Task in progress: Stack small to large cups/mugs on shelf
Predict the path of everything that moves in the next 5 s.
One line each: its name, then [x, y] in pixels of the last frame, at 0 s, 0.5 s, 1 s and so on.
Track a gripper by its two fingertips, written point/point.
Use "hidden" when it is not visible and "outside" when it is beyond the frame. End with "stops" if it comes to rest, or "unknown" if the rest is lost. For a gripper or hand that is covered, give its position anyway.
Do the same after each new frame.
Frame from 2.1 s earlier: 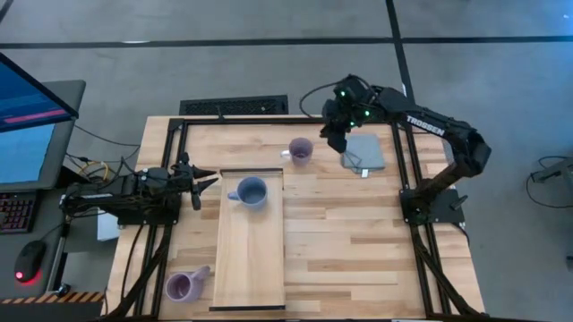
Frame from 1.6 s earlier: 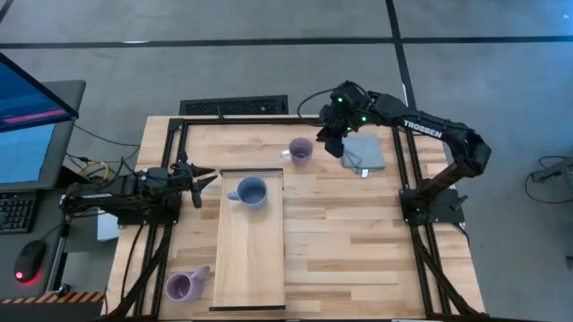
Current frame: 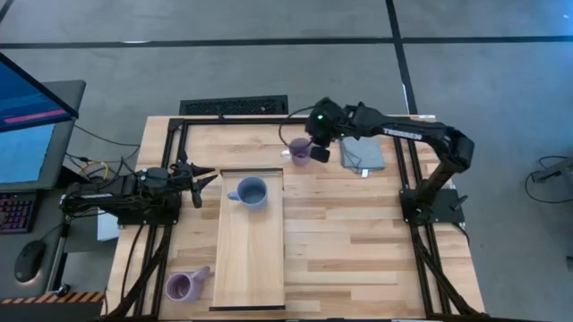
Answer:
robot's right gripper: [311, 139]/[312, 135] [304, 137]/[304, 132] [306, 139]/[307, 134] [304, 146]/[307, 134] [307, 141]/[316, 133] [307, 139]/[313, 128] [309, 139]/[317, 130] [310, 145]/[318, 137] [308, 149]/[316, 142] [307, 149]/[312, 144] [309, 146]/[309, 146]

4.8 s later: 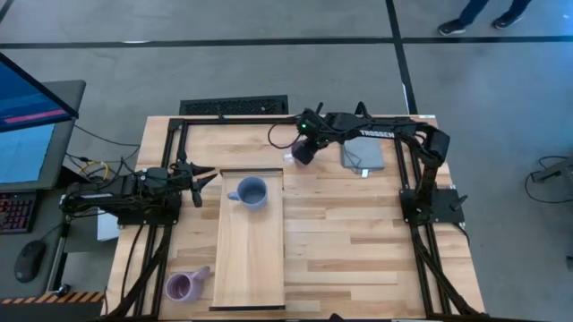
purple mug with white handle: [300, 154] [302, 158] [305, 163] [310, 174] [303, 206] [289, 228] [276, 225] [263, 227] [255, 233] stops
robot's right gripper: [307, 146]/[309, 144] [309, 146]/[309, 146] [310, 146]/[310, 146] [320, 162]/[320, 162] [314, 193]/[314, 193] [297, 212]/[297, 212] [285, 209]/[285, 209] [272, 211]/[272, 211] [267, 218]/[267, 218] [265, 220]/[265, 220] [271, 215]/[271, 215]

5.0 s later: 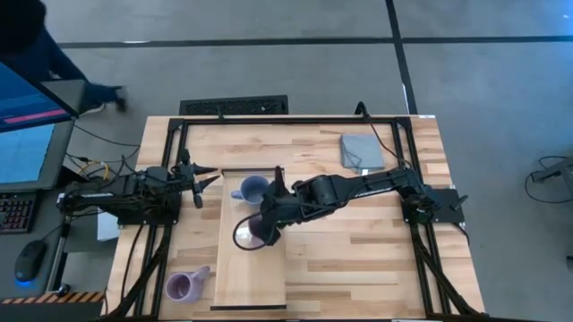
robot's right gripper: [271, 215]/[271, 215] [271, 216]/[271, 216] [271, 216]/[272, 216] [267, 220]/[268, 219] [266, 222]/[268, 220] [265, 224]/[267, 222] [262, 226]/[265, 224] [261, 227]/[265, 224] stops

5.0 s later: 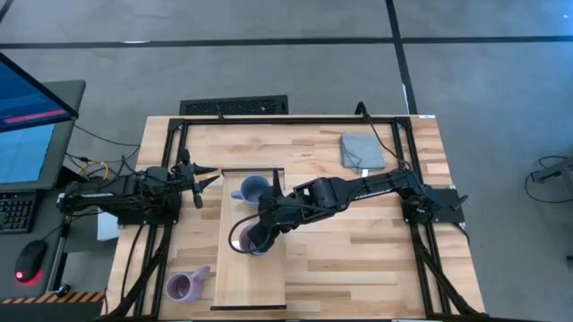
robot's right gripper: [260, 230]/[266, 225] [256, 231]/[262, 225] [257, 231]/[263, 225] [262, 225]/[268, 219] [277, 228]/[283, 221] [283, 267]/[286, 258] [262, 272]/[263, 264] [257, 278]/[258, 270] [254, 267]/[256, 259] [252, 260]/[254, 253] [251, 255]/[253, 248]

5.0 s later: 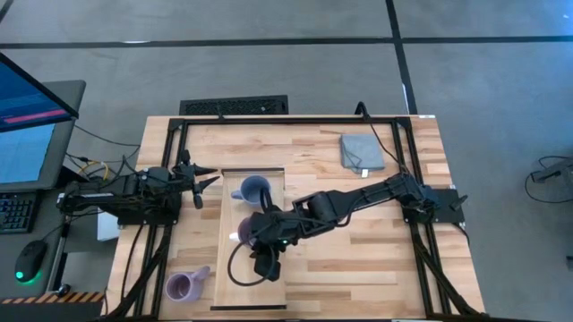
robot's right gripper: [251, 255]/[253, 248] [250, 255]/[252, 248] [247, 255]/[248, 247] [262, 245]/[263, 237] [273, 234]/[275, 227] [269, 235]/[271, 228] [273, 239]/[276, 232] [305, 211]/[306, 203] [314, 188]/[315, 181] [324, 186]/[325, 180] [320, 188]/[321, 182]

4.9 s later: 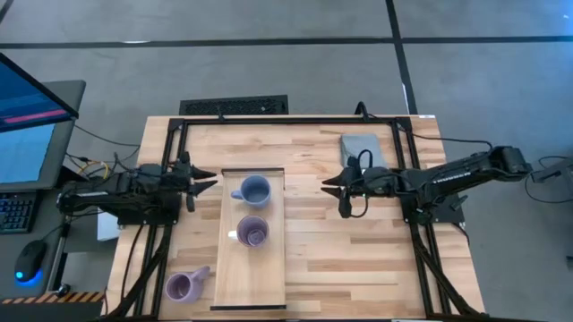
robot's left gripper: [217, 175]/[218, 180] [205, 182]/[205, 188] [193, 208]/[193, 213] [192, 211]/[191, 217] [188, 205]/[187, 217] [186, 228]/[183, 241] [184, 250]/[182, 264] [181, 267]/[180, 281] [186, 272]/[182, 287] [183, 270]/[183, 283] [182, 268]/[183, 282]
robot's right gripper: [321, 188]/[322, 183] [316, 191]/[317, 186] [309, 195]/[310, 189] [307, 189]/[308, 183] stops

